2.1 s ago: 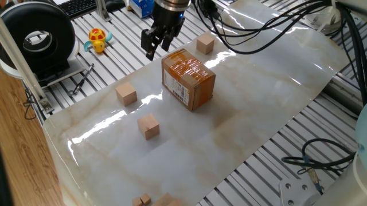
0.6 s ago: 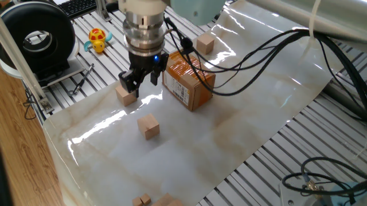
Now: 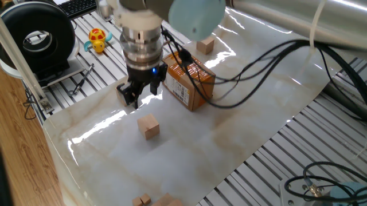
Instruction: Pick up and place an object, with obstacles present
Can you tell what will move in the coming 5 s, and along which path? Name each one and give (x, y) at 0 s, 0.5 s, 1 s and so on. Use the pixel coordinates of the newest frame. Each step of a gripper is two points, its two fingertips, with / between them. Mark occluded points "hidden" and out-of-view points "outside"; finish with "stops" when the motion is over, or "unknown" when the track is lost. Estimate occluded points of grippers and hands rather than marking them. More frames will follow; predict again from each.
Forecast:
gripper: (135, 105)/(153, 94) (135, 114)/(153, 102) (139, 120)/(158, 109) (143, 125)/(162, 114) (143, 125)/(164, 114) (140, 125)/(161, 115) (139, 126)/(159, 116) (138, 128)/(158, 118) (138, 128)/(158, 118) (139, 127)/(157, 117) (148, 122)/(149, 122)

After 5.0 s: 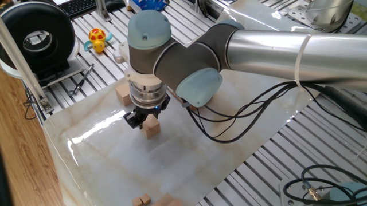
wooden cube: (150, 126) (152, 123) (156, 116) (163, 110) (172, 104) (181, 98) (186, 92) (197, 77) (207, 60) (215, 48) (224, 39)
gripper: (148, 122)/(149, 122) (150, 119)/(150, 119) (154, 111)/(155, 111) (161, 105)/(162, 105) (168, 99)/(169, 99) (176, 94)/(176, 94) (181, 91)/(181, 90) (193, 75)/(193, 74) (203, 57)/(204, 57) (212, 44)/(212, 44) (222, 36)/(222, 36)

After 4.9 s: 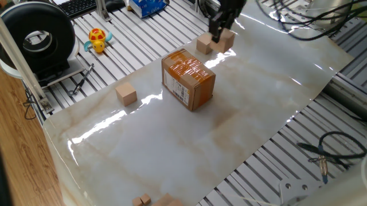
wooden cube: (222, 40) (231, 35) (239, 31) (242, 29) (246, 31) (244, 34) (249, 38) (247, 42) (243, 50) (240, 55) (239, 58)
gripper: (219, 37)/(220, 37) (227, 32)/(227, 32) (236, 29)/(236, 29) (238, 26)/(238, 26) (242, 27)/(243, 27) (240, 31)/(241, 30) (246, 34)/(247, 34) (245, 38)/(245, 38) (241, 46)/(241, 46) (241, 52)/(241, 52) (237, 55)/(238, 54)

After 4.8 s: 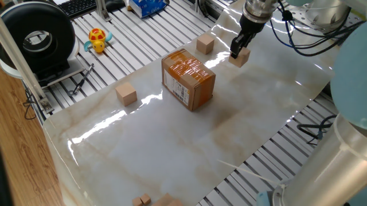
wooden cube: (239, 57) (239, 60) (239, 63) (238, 66) stops
gripper: (237, 54)/(237, 54) (238, 56)/(238, 56) (236, 61)/(236, 60) (236, 63)/(237, 63) (232, 67)/(242, 60) (233, 66)/(243, 58) (235, 62)/(244, 53) (241, 55)/(241, 55) (247, 56)/(247, 56) (250, 60)/(250, 60) (251, 57)/(251, 57)

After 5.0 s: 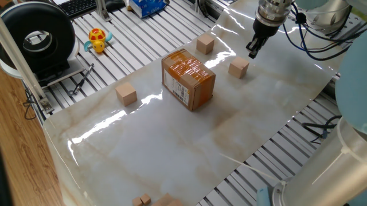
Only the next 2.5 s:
gripper: (251, 57)/(251, 57) (249, 58)/(249, 58) (249, 56)/(249, 56) (244, 52)/(244, 52) (232, 43)/(232, 43) (225, 43)/(226, 43)

